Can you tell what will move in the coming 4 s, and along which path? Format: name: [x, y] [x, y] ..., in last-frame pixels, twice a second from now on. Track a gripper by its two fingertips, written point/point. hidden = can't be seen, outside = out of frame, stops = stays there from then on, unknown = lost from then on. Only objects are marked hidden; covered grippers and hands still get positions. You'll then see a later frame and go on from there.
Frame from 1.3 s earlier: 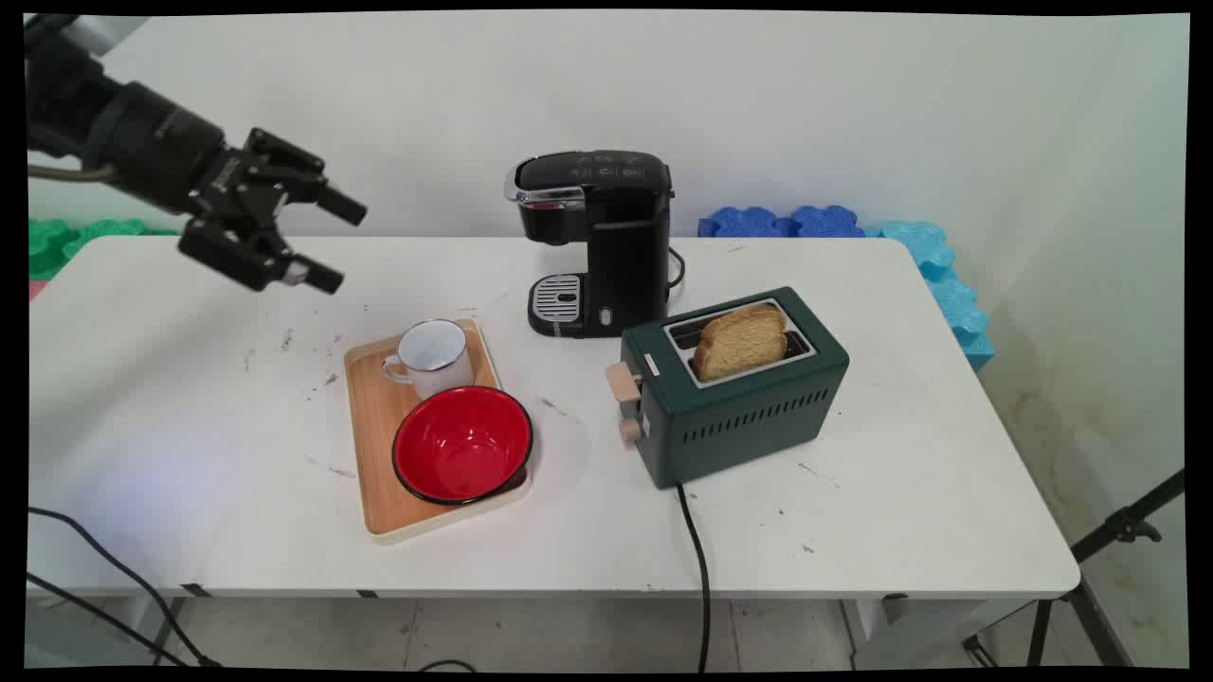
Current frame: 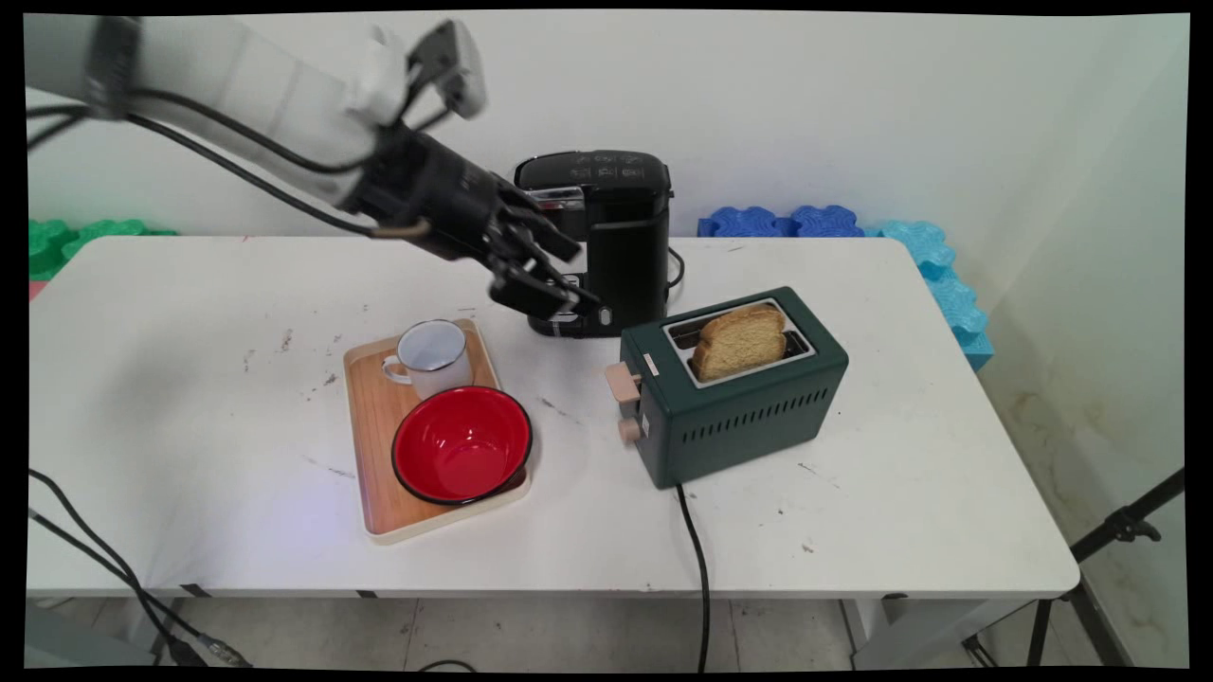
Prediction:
beige toaster lever: [622, 383] [622, 383] [622, 384] [622, 388] [622, 395] [622, 400] [622, 405] stops
black robot gripper: [608, 316]/[578, 252] [622, 336]/[620, 318] [631, 364]/[635, 356] [632, 380]/[636, 372] [630, 388]/[635, 380] [628, 394]/[634, 386] [628, 398]/[634, 391] stops

